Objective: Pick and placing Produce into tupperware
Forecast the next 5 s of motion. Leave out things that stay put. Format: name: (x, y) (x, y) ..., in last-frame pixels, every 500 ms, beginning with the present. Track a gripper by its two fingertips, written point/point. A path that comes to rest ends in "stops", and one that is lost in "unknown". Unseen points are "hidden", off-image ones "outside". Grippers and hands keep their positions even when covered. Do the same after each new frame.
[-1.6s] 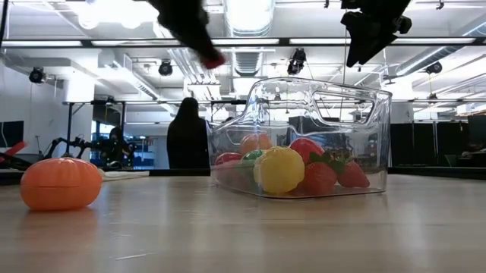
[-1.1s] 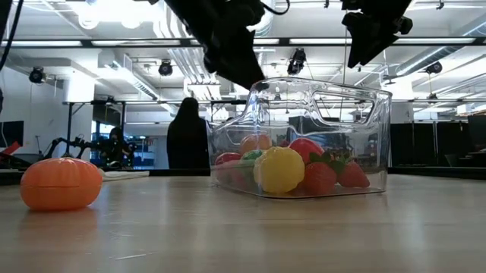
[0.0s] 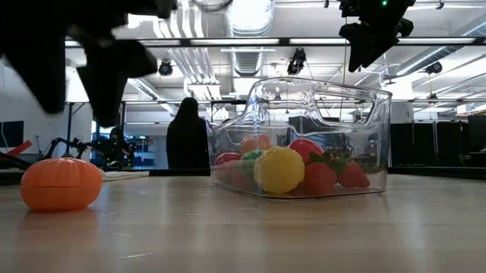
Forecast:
orange toy tangerine: (61, 184) (58, 185) (60, 185) (86, 175) (148, 128) (210, 82) (270, 88) hidden hidden hidden hidden
robot's left gripper: (104, 119)/(56, 101) (77, 157)/(29, 149) (77, 182)/(30, 182) (98, 180)/(61, 186) (115, 174)/(88, 181) (176, 87)/(172, 87) (256, 83)/(266, 71) (221, 83)/(230, 61) (144, 87)/(120, 61) (76, 123)/(35, 98) (71, 164)/(41, 157)
robot's right gripper: (351, 72)/(363, 67) (351, 72)/(362, 67) (350, 72)/(362, 67) (349, 73)/(361, 68) (351, 78)/(363, 72) (344, 69)/(356, 65) (345, 70)/(357, 66) (344, 72)/(356, 68) (338, 72)/(349, 68) stops

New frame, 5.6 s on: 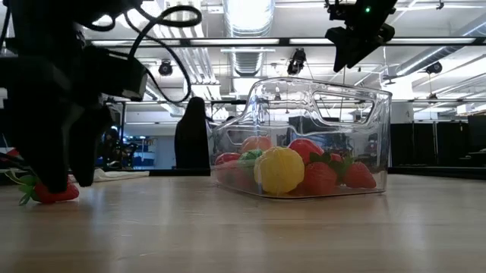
red strawberry with green leaves: (49, 186) (51, 186) (49, 181) (82, 154) (178, 104) (262, 72) (274, 145) stops
robot's left gripper: (82, 183)/(57, 184) (74, 197)/(51, 202) (55, 199)/(43, 201) (96, 157)/(90, 157) (223, 67)/(227, 60) (275, 61)/(277, 50) (262, 80)/(270, 54) (232, 61)/(239, 27) (171, 55)/(162, 16) (130, 33)/outside (114, 26)/outside
robot's right gripper: (336, 72)/(347, 68) (336, 72)/(347, 68) (336, 72)/(347, 68) (332, 70)/(344, 67) (326, 68)/(338, 66) (328, 70)/(340, 68) (329, 70)/(341, 68) (317, 48)/(327, 50) (335, 44)/(344, 53) (360, 11)/(361, 30) outside/(369, 20)

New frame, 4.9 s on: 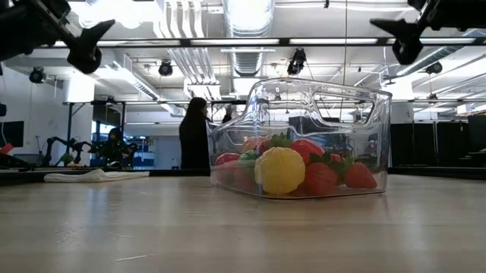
robot's left gripper: (114, 21)/outside (116, 33)/outside (118, 55)/(92, 16) (119, 60)/(94, 23) stops
robot's right gripper: (378, 0)/(369, 29) outside/(381, 20) outside/(383, 32) (409, 16)/(385, 49) stops

